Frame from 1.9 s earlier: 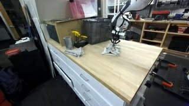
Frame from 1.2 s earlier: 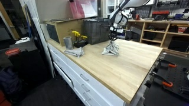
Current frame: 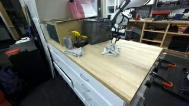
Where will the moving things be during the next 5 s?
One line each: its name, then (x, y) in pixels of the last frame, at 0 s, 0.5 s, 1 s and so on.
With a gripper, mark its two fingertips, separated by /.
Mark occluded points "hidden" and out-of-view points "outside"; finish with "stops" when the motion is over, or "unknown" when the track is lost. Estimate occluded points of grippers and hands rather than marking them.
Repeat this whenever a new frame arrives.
gripper: (115, 44)/(112, 43) (118, 44)/(112, 43) (115, 45)/(113, 45) (114, 45)/(114, 45) (112, 42)/(112, 42) (109, 40)/(109, 40) (108, 39)/(107, 39) (114, 38)/(109, 38) (118, 41)/(111, 41) (119, 44)/(114, 44) (116, 45)/(115, 45)

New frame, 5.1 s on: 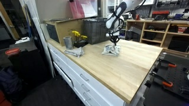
gripper: (116, 45)/(116, 45) (114, 45)/(114, 45) (112, 45)/(112, 45) (109, 44)/(109, 44) (108, 43)/(108, 43) (110, 43)/(110, 43) (112, 45)/(112, 45) (111, 46)/(111, 46) (108, 45)/(108, 45) stops

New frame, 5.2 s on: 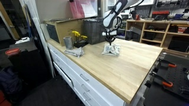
patterned white cloth: (112, 50) (112, 50) (112, 50) (119, 53) (121, 53) (122, 54) (120, 54) (116, 54) (114, 54) stops
gripper: (110, 45)/(110, 45) (116, 51)/(116, 51) (116, 52)/(116, 52) (123, 53)/(123, 53) (129, 54)/(129, 54) (128, 54)/(128, 54) (120, 56)/(120, 56) (115, 55)/(115, 55) (117, 47)/(117, 47) (122, 43)/(122, 43) (122, 44)/(121, 45)

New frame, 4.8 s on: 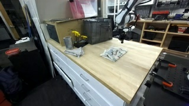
patterned white cloth: (114, 54) (114, 54) (114, 54) (114, 54) (114, 53) (114, 52) (114, 51) (115, 50) (114, 50) (114, 51) (113, 52)
gripper: (122, 43)/(122, 43) (123, 45)/(120, 46) (125, 46)/(121, 46) (122, 48)/(118, 47) (120, 49)/(118, 48) (119, 48)/(118, 48) (119, 43)/(119, 43) (119, 42)/(119, 42) (117, 42)/(117, 42) (113, 45)/(113, 46) (111, 48)/(111, 48)

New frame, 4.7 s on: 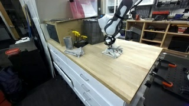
gripper: (112, 47)/(112, 47) (110, 49)/(110, 49) (109, 51)/(108, 51) (111, 53)/(109, 54) (114, 47)/(108, 50) (114, 40)/(106, 42) (121, 40)/(114, 41) (121, 46)/(119, 46) (116, 49)/(116, 49) (113, 51)/(113, 51) (113, 53)/(112, 53)

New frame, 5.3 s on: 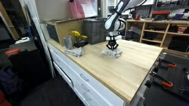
gripper: (113, 53)/(113, 53) (112, 52)/(112, 52) (114, 51)/(114, 51) (115, 53)/(115, 53) (113, 54)/(113, 54) (113, 55)/(113, 55) (116, 52)/(116, 52) (119, 46)/(119, 46) (120, 41)/(120, 41) (118, 37)/(117, 37) (121, 35)/(121, 35)

